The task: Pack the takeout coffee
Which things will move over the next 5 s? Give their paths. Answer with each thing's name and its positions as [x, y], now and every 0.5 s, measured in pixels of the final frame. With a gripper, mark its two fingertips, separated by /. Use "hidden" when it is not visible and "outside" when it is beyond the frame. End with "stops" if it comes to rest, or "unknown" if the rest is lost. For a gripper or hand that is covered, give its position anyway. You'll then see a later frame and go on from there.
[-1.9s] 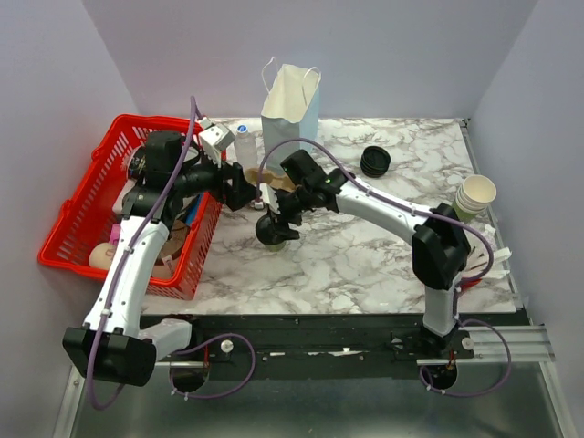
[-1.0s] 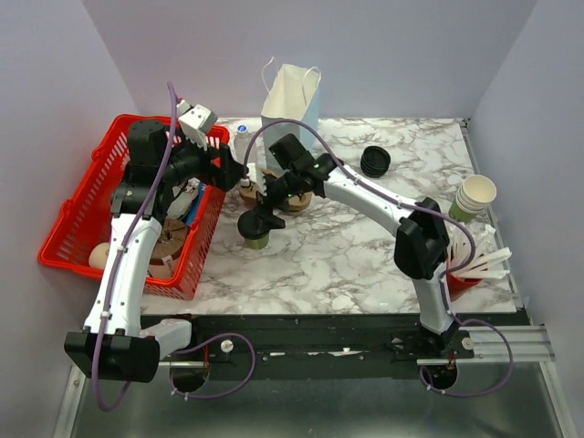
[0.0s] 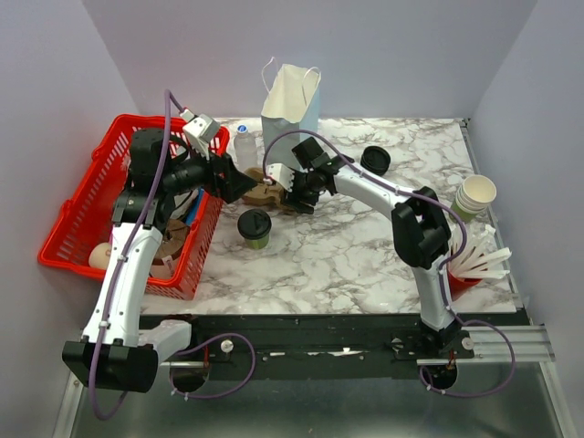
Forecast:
brown cardboard cup carrier: [275, 189] [285, 193] [323, 212] [312, 250] [281, 274] [242, 280] stops
brown cardboard cup carrier: [275, 191] [285, 194] [323, 214] [312, 252] [281, 276] [242, 281] stops
robot's left gripper: [235, 165]/[256, 180] [233, 164]/[255, 179] [233, 162]/[254, 179] [224, 170]/[247, 194] [212, 180]/[240, 207] [207, 183]/[236, 209] [205, 179]/[234, 202] [196, 168]/[227, 187] stops
robot's right gripper: [298, 212]/[301, 194] [311, 214]/[313, 206] [343, 250]/[343, 244] [334, 288]/[332, 283] [325, 315]/[322, 311] [279, 305]/[272, 295] [261, 291]/[255, 274] [241, 290]/[241, 276] stops

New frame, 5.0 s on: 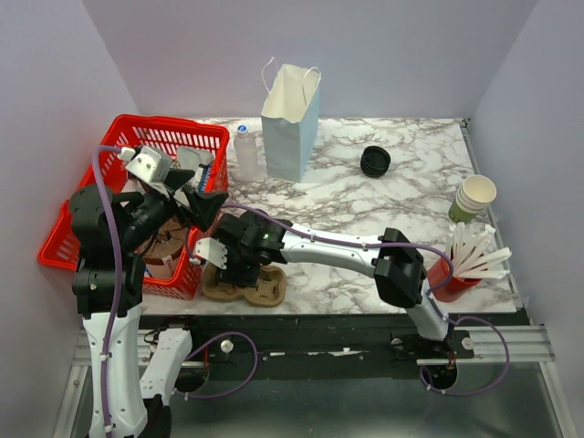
brown cardboard cup carrier: [244, 280] [244, 280] [244, 280] [244, 280] [245, 279] [255, 280] [311, 235] [372, 188] [415, 189] [429, 200] [435, 208]
robot's left gripper: [196, 170]/[227, 189] [197, 171]/[228, 190] [197, 171]/[228, 190] [197, 171]/[228, 191] [197, 171]/[227, 191] [198, 168]/[228, 189] [202, 145]/[231, 166] [205, 119]/[232, 136] stops
robot's right gripper: [240, 287]/[240, 271] [240, 288]/[241, 272] [240, 287]/[241, 275] [241, 284]/[242, 274] [243, 282]/[243, 272] [253, 283]/[253, 273] [325, 248]/[327, 238] [371, 180]/[379, 177] [411, 190]/[420, 189] [429, 198]/[438, 198] [427, 202]/[448, 200]

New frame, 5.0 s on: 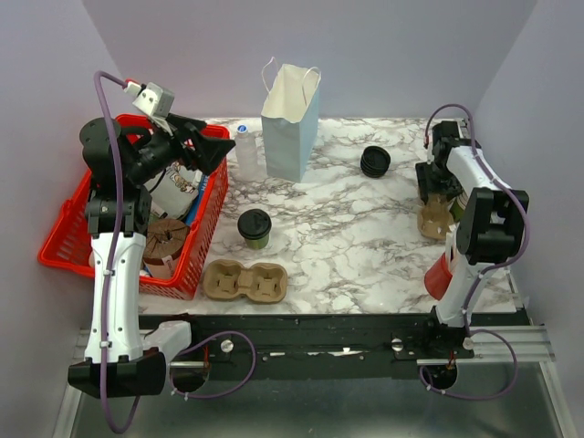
red cup of white straws: [459, 267] [459, 267] [459, 267] [459, 267] [459, 267] [459, 267] [469, 266] [476, 263] stops
robot's left gripper: [206, 121]/[232, 138] [220, 94]/[249, 110] [252, 93]/[278, 103] [267, 93]/[284, 99] [275, 107]/[277, 108] [285, 102]/[285, 102] [302, 89]/[302, 89] [272, 78]/[295, 89] [261, 90]/[282, 98] [281, 96]/[282, 96] [285, 101]/[285, 101]
robot's right gripper: [427, 202]/[448, 200] [384, 186]/[409, 178] [366, 193]/[388, 183] [367, 195]/[389, 183] [374, 202]/[394, 186] [402, 271]/[407, 255] [434, 295]/[435, 283] [446, 303]/[447, 292] [425, 264]/[433, 247] [416, 218]/[430, 208] [425, 199]/[441, 193]

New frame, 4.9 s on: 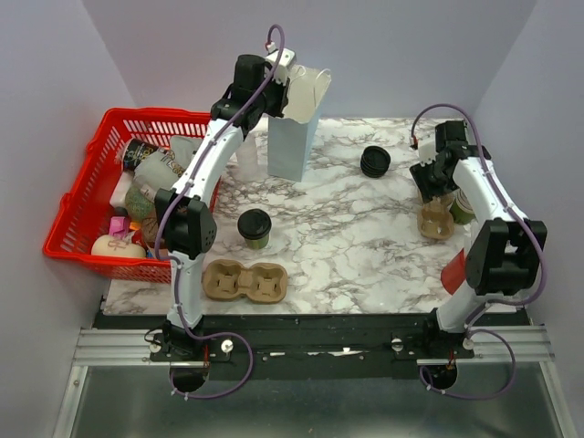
brown cardboard cup carrier: [435, 208] [435, 208] [435, 208] [435, 206] [434, 204] [432, 206] [431, 223] [430, 194] [429, 166] [427, 135] [417, 137]
robot's left gripper: [285, 100]/[285, 100] [292, 105]/[292, 105] [292, 110]/[295, 111] [290, 110]/[292, 111] [292, 114]/[295, 115] [290, 114]/[294, 116] [269, 95]/[289, 102] [272, 102]/[289, 107] [286, 111]/[286, 111] [297, 110]/[302, 113] [263, 100]/[282, 105]
robot's right gripper: [426, 201]/[441, 195] [429, 203]/[443, 199] [433, 208]/[446, 205] [428, 205]/[442, 202] [427, 204]/[439, 202] [427, 203]/[436, 201] [427, 221]/[434, 218] [422, 220]/[429, 217] [421, 193]/[428, 190] [426, 134]/[434, 128] [412, 140]/[419, 135]

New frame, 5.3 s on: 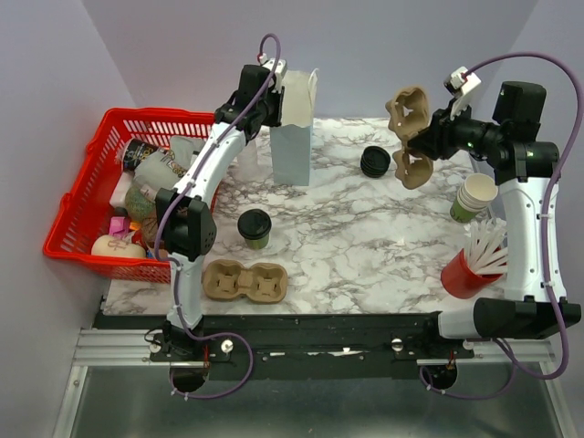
brown cardboard cup carrier: [411, 138] [410, 125] [398, 117] [365, 173] [351, 204] [345, 214] [344, 224] [350, 214] [346, 219] [351, 230] [351, 231]
light blue paper bag: [292, 128] [316, 146] [340, 183] [339, 214] [339, 221] [338, 222] [337, 222] [339, 223] [343, 228] [348, 234] [350, 235]
robot's left gripper: [273, 113]/[279, 114] [286, 115]/[286, 115] [319, 159]/[319, 159] [321, 188]/[321, 188] [325, 196]/[325, 196] [324, 202]/[324, 202] [325, 201]/[325, 201] [325, 201]/[325, 201] [327, 204]/[327, 204] [330, 193]/[335, 203] [321, 164]/[331, 178]
robot's right gripper: [410, 141]/[417, 135] [414, 128]/[422, 121] [400, 120]/[407, 109] [371, 200]/[371, 186] [357, 212]/[355, 199] [352, 214]/[350, 201] [351, 228]/[348, 216] [359, 218]/[358, 204] [348, 225]/[345, 213] [354, 235]/[350, 224] [351, 229]/[347, 219]

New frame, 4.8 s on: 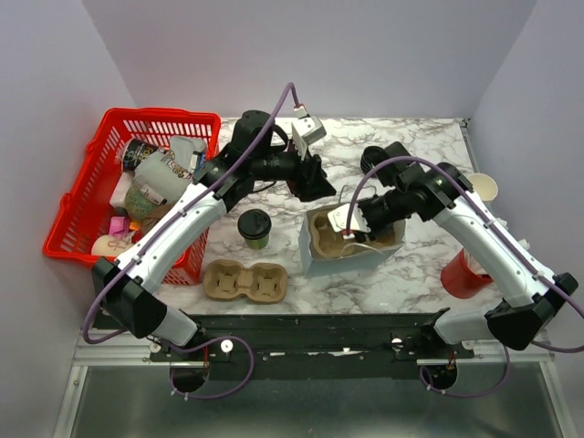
brown cardboard cup carrier: [352, 233] [349, 229] [349, 230] [350, 234] [352, 237] [352, 239] [356, 228] [347, 217] [339, 206] hidden hidden
light blue paper bag: [351, 236] [349, 233] [349, 233] [351, 235] [353, 236] [356, 238] [355, 215] [350, 206] [346, 197] [343, 191] [339, 185]
robot's left gripper: [327, 175]/[336, 190] [313, 153]/[323, 165] [310, 149]/[321, 161] [310, 147]/[321, 159] [310, 151]/[321, 162] [309, 154]/[320, 165] [314, 161]/[323, 175] [323, 166]/[333, 181] [317, 154]/[327, 172] [315, 145]/[325, 163] [298, 142]/[310, 161]
robot's right gripper: [355, 236]/[351, 226] [348, 228]/[344, 218] [345, 227]/[341, 217] [351, 236]/[346, 227] [352, 244]/[346, 235] [356, 248]/[348, 231] [362, 238]/[355, 213] [349, 235]/[346, 208] [338, 192]/[342, 163] [351, 179]/[360, 149] [352, 187]/[355, 161]

